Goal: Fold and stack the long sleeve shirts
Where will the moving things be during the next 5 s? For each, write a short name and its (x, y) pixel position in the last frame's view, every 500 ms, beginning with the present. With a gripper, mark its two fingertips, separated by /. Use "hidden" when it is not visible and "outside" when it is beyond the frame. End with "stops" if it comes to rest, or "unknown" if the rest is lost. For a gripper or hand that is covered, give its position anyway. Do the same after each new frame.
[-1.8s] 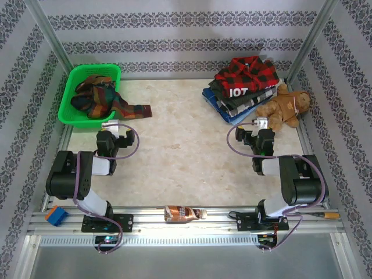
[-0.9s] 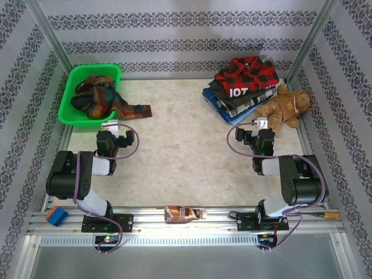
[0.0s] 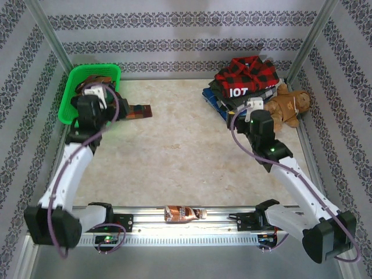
multicolour plaid long sleeve shirt: (103, 99) (103, 99) (103, 99) (105, 98) (101, 75) (162, 88) (206, 109) (217, 127) stops
robot's left gripper: (101, 107)/(123, 102) (89, 108)/(106, 98) (95, 104)/(107, 92) (106, 97)/(106, 96) (92, 54)/(92, 54) (147, 3)/(148, 3) (191, 64)/(203, 59) (154, 115)/(167, 107) (168, 151)/(178, 144) (180, 140)/(190, 135) (183, 143)/(185, 142)
robot's right gripper: (232, 113)/(255, 112) (209, 115)/(231, 114) (204, 126)/(225, 125) (203, 125)/(224, 125) (195, 125)/(216, 124) (204, 110)/(226, 113) (219, 118)/(239, 124) (213, 155)/(233, 159) (223, 177)/(239, 183) (224, 172)/(237, 178) (229, 175)/(234, 177)

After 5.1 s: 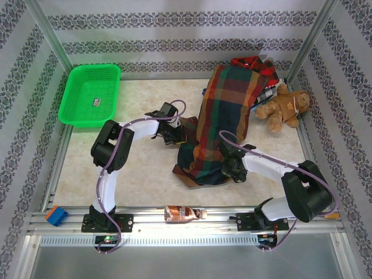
multicolour plaid long sleeve shirt: (219, 126) (207, 120) (196, 113) (185, 115) (179, 120) (180, 119) (179, 115) (172, 117) (165, 129) (164, 133) (164, 133)
robot's left gripper: (184, 141)/(184, 141) (159, 110)/(159, 109) (147, 86)/(147, 86) (112, 105)/(121, 96) (128, 154)/(139, 143) (141, 150)/(147, 143) (134, 122)/(134, 121) (112, 120)/(113, 119) (106, 130)/(111, 124) (107, 145)/(117, 134) (132, 186)/(142, 178)
robot's right gripper: (230, 174)/(232, 175) (224, 155)/(224, 155) (206, 154)/(206, 154) (147, 162)/(160, 169) (207, 122)/(223, 129) (212, 134)/(224, 136) (218, 119)/(218, 119) (209, 136)/(210, 136) (202, 149)/(204, 150) (199, 146)/(213, 151) (195, 152)/(211, 154)

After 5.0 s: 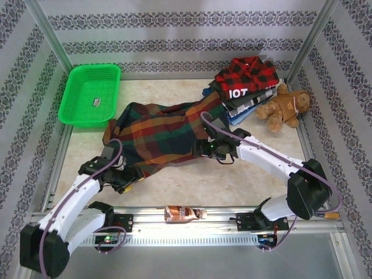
multicolour plaid long sleeve shirt: (164, 133) (164, 133) (170, 125) (170, 121) (169, 119) (168, 117) (167, 117) (166, 117) (167, 121) (169, 127) (171, 134)
robot's left gripper: (132, 186)/(142, 178) (137, 175)/(144, 170) (140, 146)/(140, 146) (144, 111)/(144, 111) (142, 107)/(143, 107) (144, 103)/(145, 103) (143, 103)/(143, 103) (140, 104)/(141, 104) (131, 107)/(140, 101) (117, 122)/(130, 115) (113, 155)/(127, 145)
robot's right gripper: (195, 152)/(211, 154) (195, 156)/(211, 157) (196, 155)/(212, 157) (194, 155)/(209, 156) (170, 148)/(182, 148) (163, 134)/(173, 135) (164, 129)/(170, 130) (165, 126)/(165, 126) (161, 119)/(161, 119) (165, 123)/(165, 123) (177, 156)/(181, 160)

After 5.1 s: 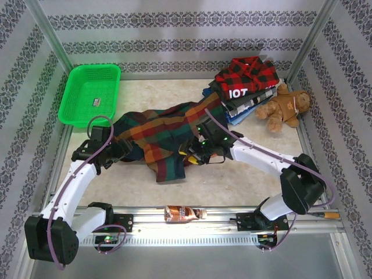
multicolour plaid long sleeve shirt: (171, 135) (172, 135) (173, 135) (173, 135) (173, 136) (172, 136) (168, 139) (166, 139) (166, 140) (167, 140) (166, 143)
robot's left gripper: (114, 158)/(127, 148) (116, 166)/(127, 156) (120, 157)/(124, 153) (119, 151)/(119, 151) (117, 147)/(118, 146) (116, 148)/(116, 148) (109, 148)/(109, 148) (106, 146)/(119, 140) (122, 151)/(132, 142) (132, 148)/(137, 143) (126, 161)/(126, 160)
robot's right gripper: (181, 152)/(189, 159) (228, 151)/(239, 158) (228, 151)/(238, 157) (231, 152)/(237, 156) (234, 153)/(238, 156) (227, 144)/(233, 149) (235, 145)/(236, 146) (219, 147)/(226, 153) (220, 150)/(225, 154) (223, 153)/(225, 154) (226, 154)/(226, 154)

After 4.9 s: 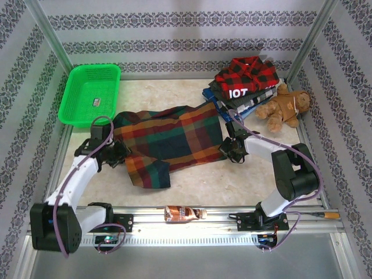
multicolour plaid long sleeve shirt: (167, 141) (160, 149) (159, 150) (159, 151) (158, 151) (159, 149) (163, 138) stops
robot's left gripper: (128, 153)/(128, 153) (121, 178)/(122, 178) (117, 177)/(118, 177) (118, 174)/(118, 174) (100, 159)/(109, 145) (135, 145)/(144, 140) (147, 125)/(159, 119) (129, 132)/(145, 120) (138, 195)/(152, 185) (139, 192)/(147, 183) (142, 175)/(142, 175)
robot's right gripper: (226, 153)/(226, 154) (232, 155)/(232, 155) (233, 154)/(233, 154) (231, 154)/(232, 154) (225, 134)/(231, 138) (206, 137)/(209, 138) (211, 123)/(217, 127) (215, 121)/(228, 128) (217, 148)/(230, 154) (218, 150)/(230, 156) (223, 154)/(234, 159)

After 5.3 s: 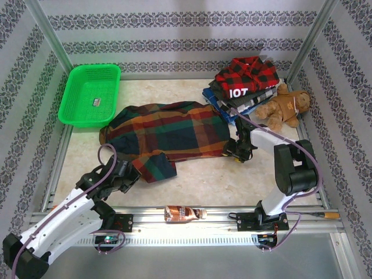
robot's left gripper: (138, 175)/(139, 174) (133, 173)/(133, 173) (133, 164)/(134, 164) (127, 164)/(127, 163) (125, 156)/(125, 156) (122, 143)/(122, 143) (118, 139)/(118, 138) (113, 139)/(114, 139) (114, 137)/(114, 137) (108, 136)/(117, 125) (92, 130)/(109, 113)
robot's right gripper: (225, 154)/(234, 159) (232, 154)/(232, 154) (232, 146)/(232, 147) (234, 146)/(234, 146) (230, 131)/(230, 131) (227, 124)/(227, 124) (223, 118)/(227, 121) (225, 112)/(234, 118) (204, 134)/(211, 136) (203, 125)/(212, 130) (175, 145)/(187, 139)

